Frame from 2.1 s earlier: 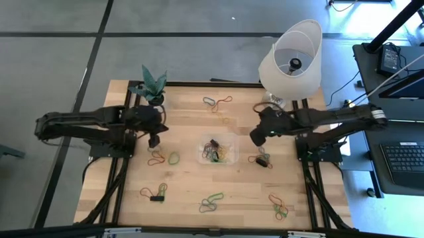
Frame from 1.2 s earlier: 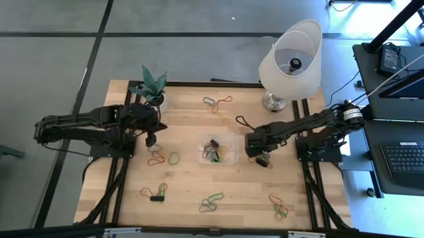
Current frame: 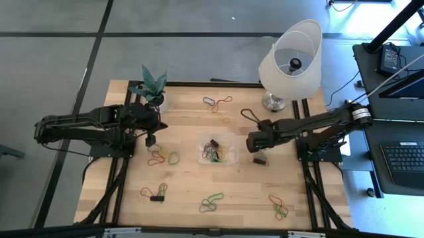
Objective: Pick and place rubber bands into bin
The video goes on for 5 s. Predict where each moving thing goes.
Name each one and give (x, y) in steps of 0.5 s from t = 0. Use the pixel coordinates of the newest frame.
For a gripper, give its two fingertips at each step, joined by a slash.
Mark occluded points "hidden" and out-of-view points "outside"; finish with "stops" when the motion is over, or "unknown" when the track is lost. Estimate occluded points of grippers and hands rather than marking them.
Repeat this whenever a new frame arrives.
gray rubber band: (261, 153) (256, 144) hidden hidden hidden hidden hidden hidden hidden (229, 152) (229, 152)
robot's left gripper: (168, 127)/(168, 127) (168, 127)/(168, 127) (168, 127)/(168, 127) (168, 127)/(168, 127) (170, 125)/(170, 125) (171, 126)/(171, 126) (171, 126)/(171, 126) (171, 126)/(171, 126) (172, 135)/(172, 135) (171, 151)/(171, 151) (155, 174)/(155, 174)
robot's right gripper: (263, 143)/(263, 143) (249, 126)/(249, 126) (229, 133)/(229, 133) (225, 150)/(225, 150) (226, 148)/(226, 148) (228, 153)/(228, 153) (227, 154)/(228, 151) (226, 150)/(227, 146) (241, 144)/(241, 143) (254, 156)/(254, 156) (256, 158)/(256, 157)

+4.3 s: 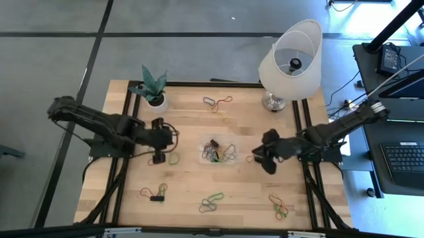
red rubber band: (148, 193) hidden hidden hidden hidden hidden (147, 188) (155, 183) (162, 179) (167, 176) hidden
robot's left gripper: (173, 144)/(173, 144) (165, 164)/(165, 164) (147, 180)/(147, 184) (146, 186)/(145, 193) (145, 188)/(145, 188) (142, 185)/(142, 185) (142, 177)/(142, 178) (148, 177)/(148, 177) (155, 172)/(155, 172) (176, 160)/(176, 160) (214, 141)/(214, 141)

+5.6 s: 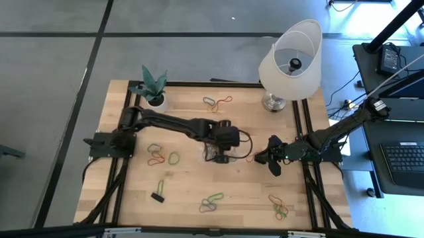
robot's left gripper: (232, 145)/(232, 146) (230, 148)/(230, 152) (227, 138)/(227, 142) (194, 140)/(194, 140) (172, 144)/(172, 144) (166, 136)/(166, 136) (166, 134)/(166, 134) (165, 129)/(165, 129) stops
robot's right gripper: (255, 158)/(255, 157) (255, 157)/(255, 157) (255, 158)/(255, 157) (255, 157)/(255, 157) (249, 143)/(249, 143) (214, 107)/(214, 107) (204, 98)/(205, 97) (205, 108)/(209, 104) (209, 113)/(212, 109) (218, 113)/(219, 112) (221, 114)/(221, 113)

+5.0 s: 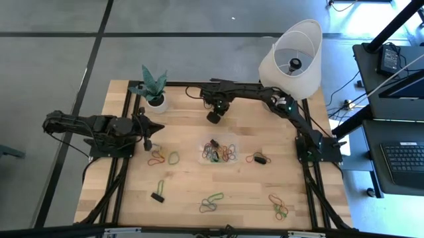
yellow rubber band: (221, 116) (221, 116) (220, 117) hidden hidden hidden hidden hidden hidden (216, 153) (216, 153)
robot's left gripper: (165, 127)/(165, 127) (165, 127)/(165, 128) (165, 127)/(165, 128) (165, 127)/(165, 128) (165, 128)/(165, 128) (165, 128)/(165, 128) (165, 131)/(165, 131) (171, 142)/(171, 142) (175, 145)/(175, 145) (175, 147)/(175, 147) (192, 164)/(192, 164)
robot's right gripper: (221, 114)/(221, 113) (221, 118)/(225, 115) (221, 118)/(221, 118) (214, 110)/(214, 110) (219, 108)/(219, 108) (218, 126)/(218, 126) (213, 152)/(213, 152) (222, 154)/(222, 154) (222, 151)/(225, 147) (235, 153)/(236, 150) (261, 162)/(261, 162)

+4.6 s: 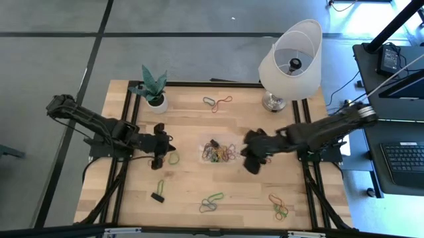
robot's left gripper: (176, 150)/(176, 150) (197, 170)/(197, 170) (206, 198)/(206, 199) (204, 203)/(203, 210) (205, 202)/(205, 206) (201, 208)/(201, 208) (205, 181)/(205, 181) (211, 143)/(211, 143) (207, 146)/(207, 146) (208, 140)/(207, 144) (210, 147)/(210, 148)
robot's right gripper: (240, 155)/(241, 153) (264, 164)/(264, 164) (269, 168)/(269, 167) (269, 168)/(269, 168) (269, 168)/(269, 168) (269, 168)/(269, 168) (268, 166)/(268, 166) (267, 165)/(267, 165) (265, 158)/(265, 158) stops

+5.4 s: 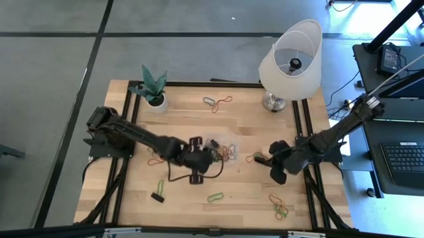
green rubber band: (281, 211) (281, 211) (281, 211) (281, 211) hidden hidden (268, 200) stops
robot's left gripper: (207, 162)/(207, 162) (197, 177)/(197, 177) (194, 180)/(194, 180) (194, 180)/(194, 180) (193, 178)/(193, 178) (185, 164)/(186, 164) (179, 158)/(179, 159) (176, 161)/(176, 161) stops
robot's right gripper: (264, 166)/(264, 166) (279, 188)/(280, 187) (273, 194)/(275, 191) (274, 196)/(276, 192) (277, 197)/(278, 196) (279, 194)/(279, 194) (276, 179)/(276, 179) (245, 152)/(245, 152) (220, 137)/(220, 137) (226, 146)/(226, 146) (225, 147)/(228, 145)

